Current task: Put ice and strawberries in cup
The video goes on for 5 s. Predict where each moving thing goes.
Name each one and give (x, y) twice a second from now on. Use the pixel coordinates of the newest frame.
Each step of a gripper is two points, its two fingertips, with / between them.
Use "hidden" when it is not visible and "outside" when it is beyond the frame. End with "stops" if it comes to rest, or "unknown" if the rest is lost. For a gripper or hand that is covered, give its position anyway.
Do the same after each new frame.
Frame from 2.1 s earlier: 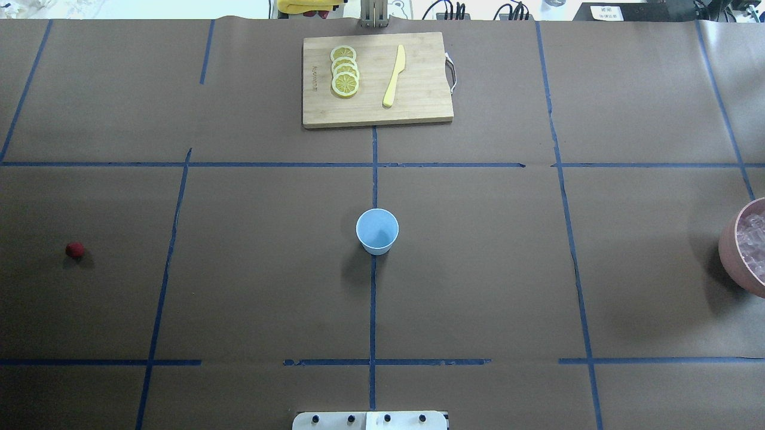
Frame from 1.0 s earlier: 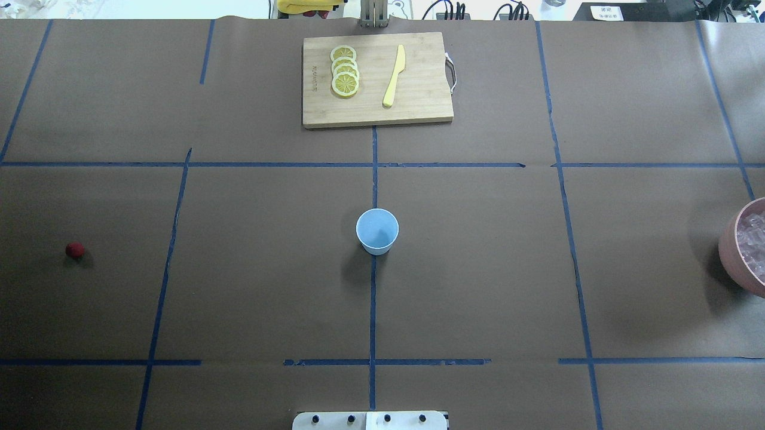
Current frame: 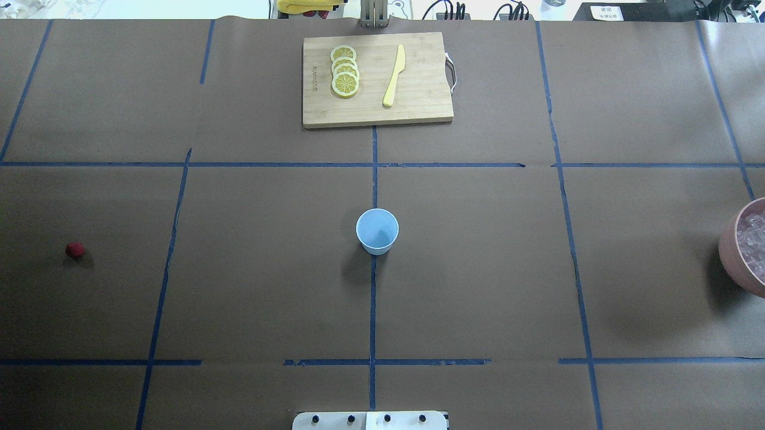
clear ice cube: hidden hidden hidden hidden hidden hidden hidden hidden hidden (686, 146) (537, 167)
robot's right gripper: outside outside outside outside outside outside outside outside outside (689, 138)/(699, 135) (503, 149)/(515, 150)

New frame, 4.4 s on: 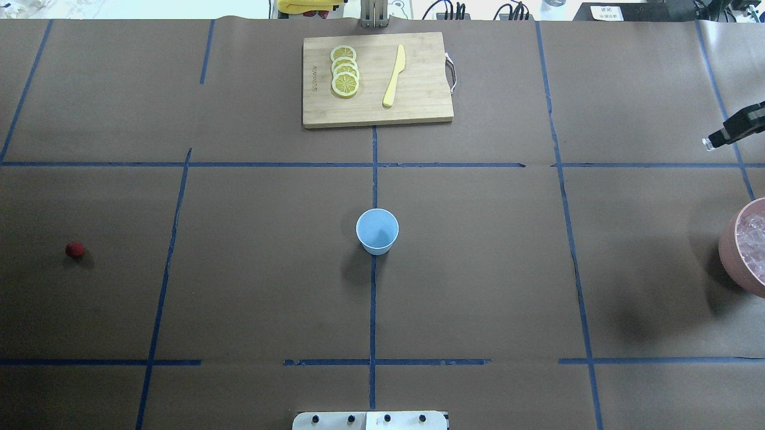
clear ice cube: (708, 143) (559, 164) (410, 184) (373, 211) (374, 220) (375, 221) (374, 227) (373, 233) stops
robot's right gripper: (708, 142)/(718, 139) (522, 142)/(534, 142) (405, 183)/(417, 184) (366, 211)/(378, 211) (367, 219)/(378, 219) (369, 218)/(381, 219) (357, 218)/(401, 219) (384, 210)/(436, 211) (485, 203)/(539, 194) (604, 194)/(655, 176) (729, 199)/outside

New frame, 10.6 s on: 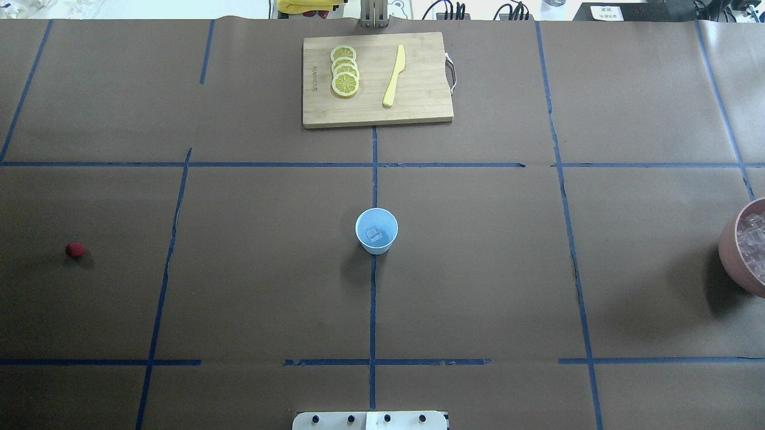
clear ice cube: hidden hidden hidden hidden hidden hidden (686, 137) (551, 161) (415, 185) (368, 206) (371, 220)
robot's right gripper: outside outside outside outside outside outside (689, 144)/(701, 141) (524, 149)/(537, 147) (393, 185)/(406, 185) (360, 209)/(373, 209) (368, 225)/(379, 225)

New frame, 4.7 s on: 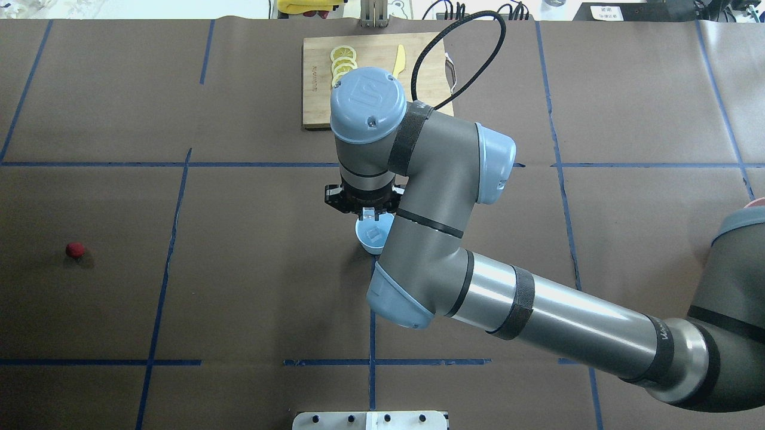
clear ice cube: (368, 214) (373, 225) (378, 235) stops
robot's right gripper: (363, 216)/(375, 215) (369, 228)/(381, 228) (364, 228)/(387, 228) (375, 204)/(425, 204) (471, 171)/(524, 170) (609, 180)/(657, 174) (713, 221)/(759, 206) (752, 246)/outside (763, 254)/outside outside outside

